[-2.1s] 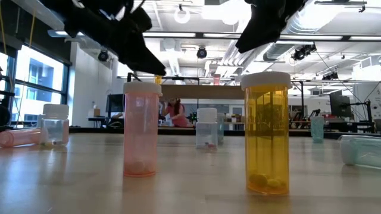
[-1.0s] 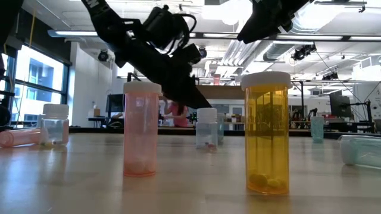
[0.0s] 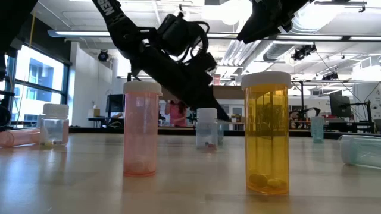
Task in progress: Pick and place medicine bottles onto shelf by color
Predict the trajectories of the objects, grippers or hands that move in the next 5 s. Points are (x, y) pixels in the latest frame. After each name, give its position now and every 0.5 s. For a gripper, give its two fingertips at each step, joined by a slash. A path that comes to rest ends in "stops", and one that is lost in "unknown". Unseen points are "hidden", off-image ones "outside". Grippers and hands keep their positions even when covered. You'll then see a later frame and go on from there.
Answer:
teal pill bottle: (217, 129) (217, 129) (217, 127) (215, 102) (203, 89) (191, 75) (187, 78) (185, 81) stops
robot's left gripper: (223, 117)/(228, 119) (219, 120)/(223, 122) (219, 120)/(222, 121) (214, 65)/(216, 63) (185, 32)/(187, 32) (187, 64)/(189, 63) (186, 78)/(189, 78) (184, 80)/(187, 79) (184, 80)/(187, 80) (183, 79)/(188, 79) (179, 56)/(185, 54)

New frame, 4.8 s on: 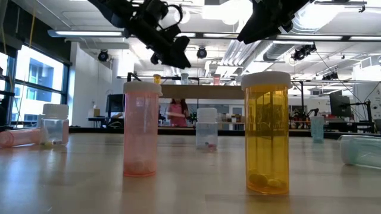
clear bottle with white cap: (207, 128) (207, 128) (207, 128) (207, 128) (207, 128) (207, 127) (206, 123) (206, 118) (213, 73) (230, 30) (246, 39)
robot's left gripper: (183, 67)/(188, 66) (174, 42)/(178, 38) (166, 48)/(167, 42) (159, 58)/(158, 52) (158, 57)/(156, 51) (157, 58)/(155, 52) stops
robot's right gripper: (238, 40)/(244, 42) (239, 40)/(244, 43) (240, 40)/(242, 45) (240, 40)/(238, 49) (218, 76)/(215, 79) (202, 101)/(202, 102) (201, 115)/(201, 114) (203, 117)/(202, 116) (208, 56)/(209, 57) (234, 11)/(238, 11) (247, 36)/(251, 35)

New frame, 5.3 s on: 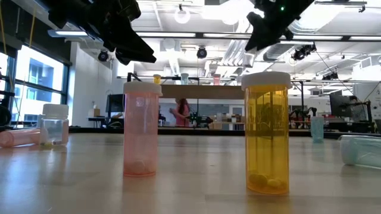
clear bottle with white cap: (249, 58) (248, 66) (248, 73) (247, 80) stops
robot's left gripper: (156, 60)/(154, 54) (156, 60)/(154, 54) (156, 60)/(154, 54) (156, 61)/(154, 55) (156, 61)/(154, 55) (155, 61)/(153, 55) (152, 65)/(150, 59) (146, 60)/(141, 51) (140, 38)/(127, 24) (150, 50)/(125, 32) (166, 69)/(130, 49)
robot's right gripper: (246, 50)/(251, 51) (245, 68)/(250, 69) (245, 65)/(250, 66) (244, 75)/(249, 76) (241, 74)/(249, 76) (243, 60)/(250, 62) (258, 50)/(263, 53) (258, 45)/(261, 50) (256, 42)/(260, 48) (258, 38)/(262, 45) (259, 40)/(263, 46)

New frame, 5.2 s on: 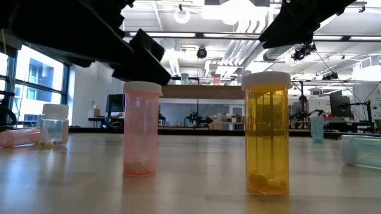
pink pill bottle: (141, 129) (141, 129) (142, 129) (143, 129) (153, 114) (177, 78) (202, 42) (210, 50) (219, 58) (219, 69) (219, 78)
robot's left gripper: (170, 82)/(136, 65) (171, 103)/(138, 92) (170, 104)/(138, 92) (175, 113)/(143, 104) (174, 109)/(149, 101) (180, 99)/(168, 94) (206, 33)/(205, 28) (208, 34)/(210, 31) (219, 50)/(221, 48) (219, 62)/(221, 61) (220, 71)/(223, 70)

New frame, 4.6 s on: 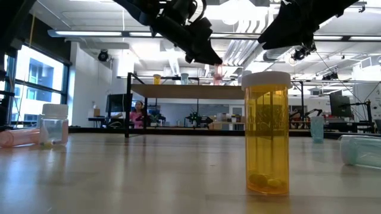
pink pill bottle: (218, 71) (220, 79) stops
robot's left gripper: (218, 64)/(220, 62) (220, 71)/(222, 70) (218, 73)/(221, 73) (218, 75)/(221, 74) (215, 63)/(220, 61) (198, 32)/(200, 28) (196, 58)/(196, 52) (195, 60)/(193, 52) (194, 51)/(190, 41) (192, 42)/(187, 32) (192, 42)/(187, 33)
robot's right gripper: (258, 41)/(262, 48) (257, 40)/(262, 46) (257, 40)/(262, 46) (257, 40)/(262, 46) (258, 40)/(262, 47) (258, 40)/(262, 47) (259, 41)/(263, 48) (284, 58)/(288, 64) (297, 83)/(306, 87) (310, 113)/(324, 114) (314, 127)/(330, 125)

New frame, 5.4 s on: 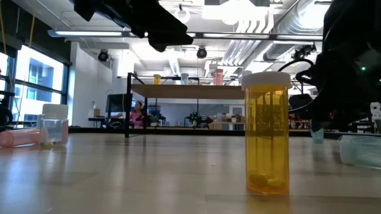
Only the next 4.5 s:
teal pill bottle: (317, 130) (317, 130) (317, 130) (319, 129) (322, 129) (305, 112) (272, 90) (234, 71) (216, 63) (197, 54)
robot's left gripper: (193, 41)/(187, 32) (194, 39)/(189, 30) (194, 39)/(189, 30) (194, 39)/(189, 30) (194, 39)/(189, 30) (190, 47)/(185, 39) (175, 53)/(168, 45) (174, 50)/(166, 42) (184, 46)/(179, 40) (192, 41)/(190, 35)
robot's right gripper: (313, 129)/(329, 128) (313, 133)/(329, 131) (309, 131)/(325, 129) (310, 132)/(322, 130) (314, 133)/(322, 131) (305, 117)/(313, 116) (267, 90)/(271, 89) (218, 78)/(219, 79) (196, 65)/(197, 68) (190, 58)/(190, 60)

